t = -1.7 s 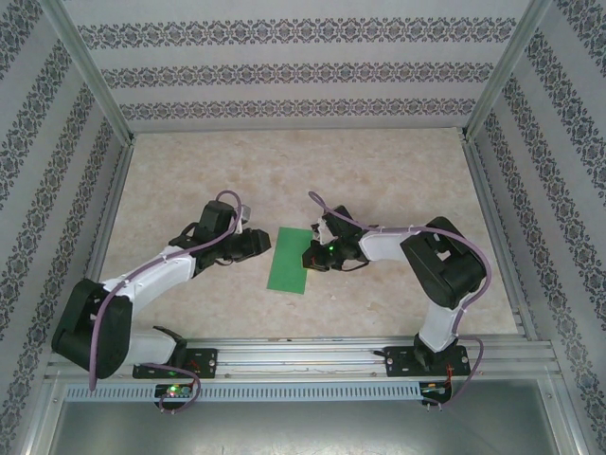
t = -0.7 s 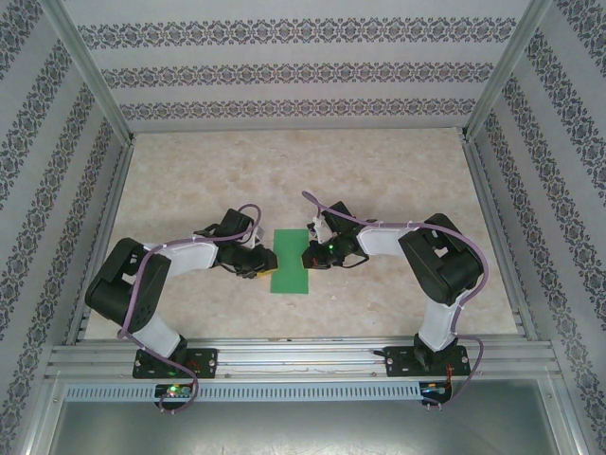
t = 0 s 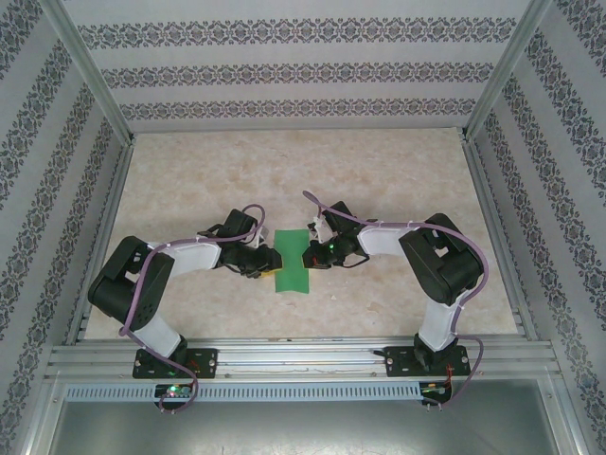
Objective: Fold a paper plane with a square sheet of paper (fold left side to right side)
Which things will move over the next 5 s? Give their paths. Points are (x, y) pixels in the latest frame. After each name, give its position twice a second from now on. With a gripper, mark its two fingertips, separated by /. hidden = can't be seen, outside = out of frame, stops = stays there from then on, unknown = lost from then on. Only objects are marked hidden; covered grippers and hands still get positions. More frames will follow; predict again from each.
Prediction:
robot's left gripper: (276, 271)/(282, 268) (277, 267)/(285, 263) (280, 264)/(282, 263) (282, 268)/(283, 268) (283, 267)/(283, 266) (284, 266)/(285, 266) (284, 266)/(285, 266) (266, 255)/(273, 249) (287, 248)/(290, 246) (294, 257)/(294, 257) (294, 257)/(294, 257)
robot's right gripper: (304, 266)/(305, 266) (304, 266)/(305, 266) (305, 266)/(305, 266) (307, 250)/(314, 249) (295, 297)/(307, 281) (283, 298)/(294, 280) (287, 285)/(290, 280) (296, 286)/(296, 286) (293, 290)/(293, 290) (292, 290)/(292, 290) (297, 284)/(297, 284)

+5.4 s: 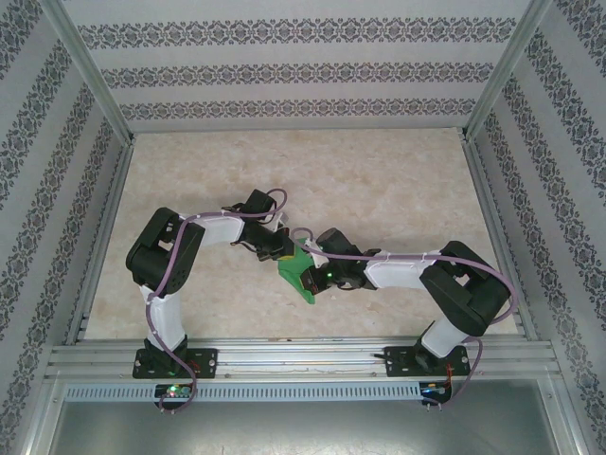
robot's left gripper: (293, 257)/(294, 257) (293, 257)/(294, 257) (293, 257)/(294, 257) (293, 257)/(294, 257) (293, 257)/(294, 257) (293, 257)/(294, 257) (293, 257)/(295, 257) (285, 250)/(292, 248) (279, 263)/(280, 263) (290, 270)/(291, 269) (289, 275)/(290, 274)

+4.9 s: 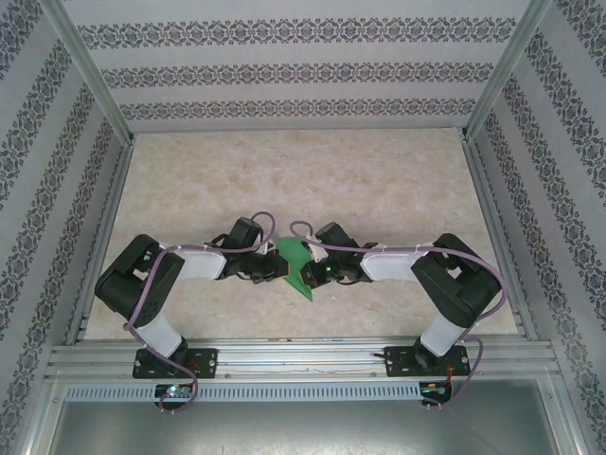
robot's right gripper: (303, 278)/(304, 278) (304, 277)/(304, 277) (304, 277)/(304, 277) (310, 268)/(317, 267) (303, 287)/(303, 287) (303, 291)/(304, 292) (306, 294)/(307, 294) (307, 295)/(308, 296) (311, 301)/(312, 301) (319, 298)/(319, 298) (307, 294)/(307, 294)

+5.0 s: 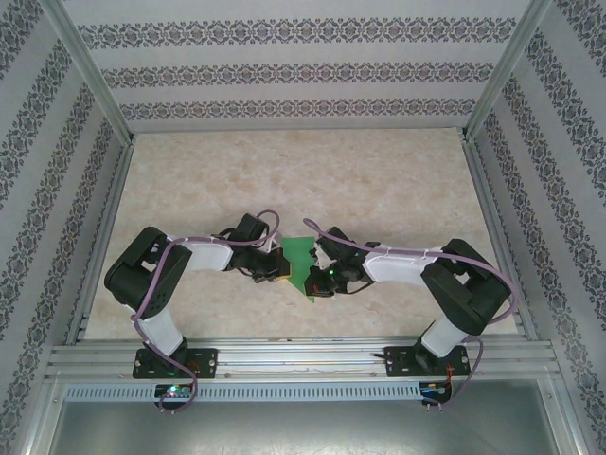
robot's left gripper: (290, 276)/(291, 276) (285, 276)/(288, 275) (297, 285)/(298, 285) (299, 284)/(299, 284) (296, 282)/(296, 282) (279, 269)/(279, 269) (279, 257)/(280, 257) (288, 274)/(288, 274) stops
robot's right gripper: (307, 294)/(307, 294) (309, 294)/(310, 294) (310, 294)/(310, 294) (310, 294)/(310, 294) (310, 293)/(310, 293) (310, 291)/(310, 291) (309, 291)/(310, 291) (309, 291)/(310, 291) (309, 291)/(310, 291) (295, 284)/(295, 284) (293, 285)/(293, 285)

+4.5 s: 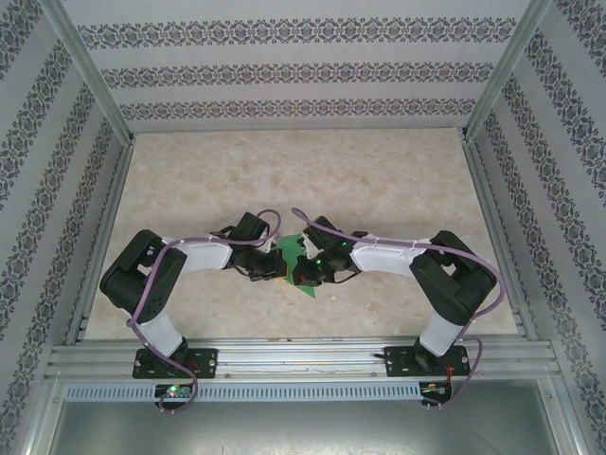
robot's left gripper: (286, 276)/(287, 276) (286, 276)/(286, 276) (286, 275)/(287, 275) (286, 265)/(294, 263) (265, 250)/(275, 246) (265, 252)/(275, 248) (272, 257)/(281, 252) (275, 254)/(284, 249) (284, 250)/(290, 247) (287, 245)/(292, 242) (288, 242)/(293, 239)
robot's right gripper: (295, 283)/(295, 283) (293, 285)/(293, 285) (305, 295)/(305, 295) (317, 273)/(325, 274) (300, 264)/(312, 262) (301, 266)/(302, 266) (304, 264)/(304, 264) (307, 261)/(307, 261) (309, 259)/(318, 258) (299, 283)/(312, 274) (298, 280)/(310, 271)

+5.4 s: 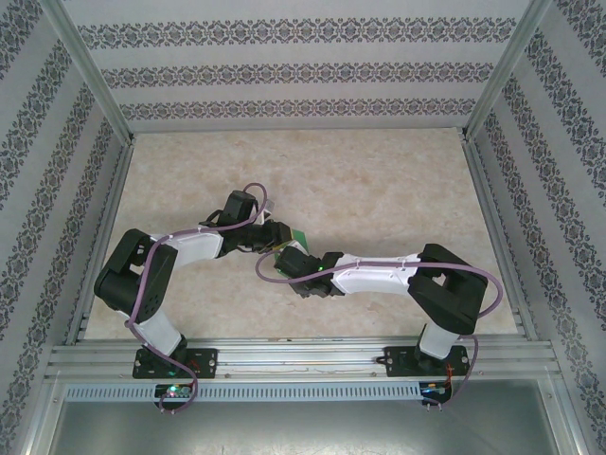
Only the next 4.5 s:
robot's left gripper: (288, 242)/(294, 239) (284, 243)/(292, 238) (246, 236)/(255, 229) (260, 252)/(268, 246) (280, 264)/(289, 260) (289, 259)/(298, 255) stops
robot's right gripper: (302, 279)/(310, 273) (305, 277)/(306, 277) (306, 279)/(307, 279) (301, 277)/(302, 277) (301, 277)/(301, 277) (301, 277)/(302, 277) (301, 278)/(301, 278) (299, 268)/(306, 269) (302, 266)/(309, 267) (304, 267)/(305, 267)

